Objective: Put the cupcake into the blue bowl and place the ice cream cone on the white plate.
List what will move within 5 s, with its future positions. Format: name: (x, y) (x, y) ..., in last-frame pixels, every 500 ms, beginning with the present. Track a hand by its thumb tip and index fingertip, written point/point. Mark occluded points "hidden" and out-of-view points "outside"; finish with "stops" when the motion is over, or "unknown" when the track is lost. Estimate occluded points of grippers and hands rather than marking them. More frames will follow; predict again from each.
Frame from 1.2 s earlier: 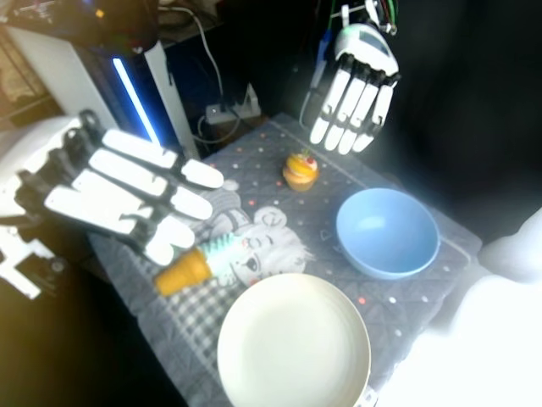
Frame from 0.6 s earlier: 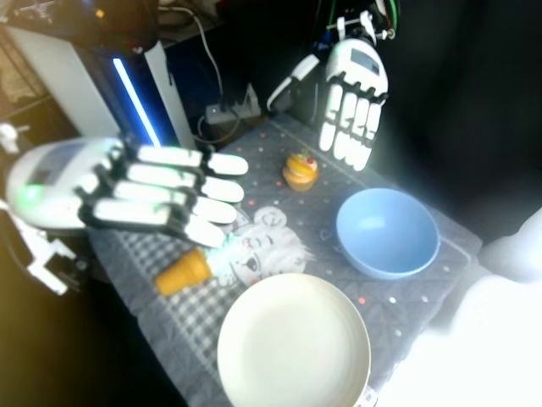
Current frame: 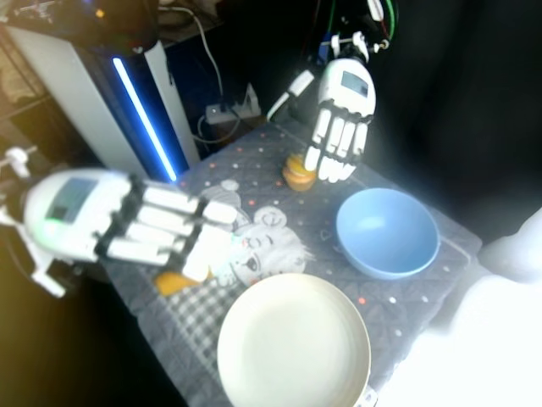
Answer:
orange cupcake: (301, 171) (301, 171) (301, 171) (301, 171) (301, 171) (300, 170) (298, 167) (299, 164) (308, 160) (335, 154) (370, 149)
mint ice cream cone: (202, 265) (202, 265) (202, 265) (202, 265) (202, 265) (202, 264) (202, 262) (201, 259) (205, 247) (225, 244) (255, 254)
left robot hand: (176, 195) (178, 205) (182, 212) (184, 220) (184, 227) (185, 236) (186, 247) (186, 250) (187, 237) (204, 234) (230, 241)
right robot hand: (268, 120)/(309, 169) (265, 122)/(306, 176) (263, 125)/(303, 182) (257, 128)/(291, 188) (262, 135)/(293, 192) (269, 142)/(288, 191) (281, 150)/(287, 182) (283, 150)/(288, 173) (290, 147)/(298, 167) (313, 144)/(326, 159) (342, 143)/(363, 152)

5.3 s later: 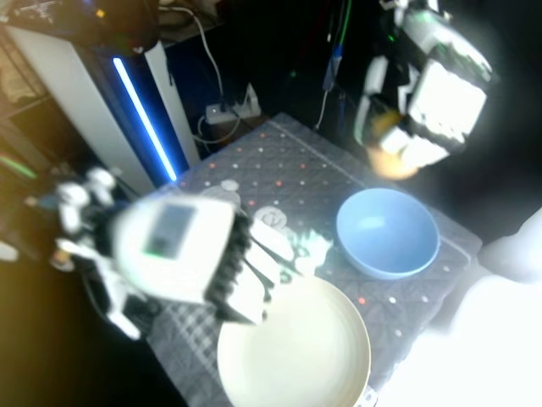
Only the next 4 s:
orange cupcake: (390, 146) (400, 195) (398, 206) (395, 213) (392, 224) (378, 230) (381, 232) (385, 234) (389, 237)
mint ice cream cone: (273, 259) (276, 297) (277, 302) (278, 304) (276, 305) (274, 307) (266, 326) (258, 344) (250, 363)
left robot hand: (246, 246) (247, 282) (250, 287) (251, 290) (248, 287) (241, 280) (239, 251) (236, 222) (233, 193)
right robot hand: (359, 142)/(385, 148) (368, 185)/(396, 204) (368, 195)/(396, 216) (367, 203)/(392, 224) (368, 209)/(413, 244) (358, 205)/(421, 259) (355, 194)/(416, 244) (351, 184)/(411, 228) (347, 173)/(406, 213)

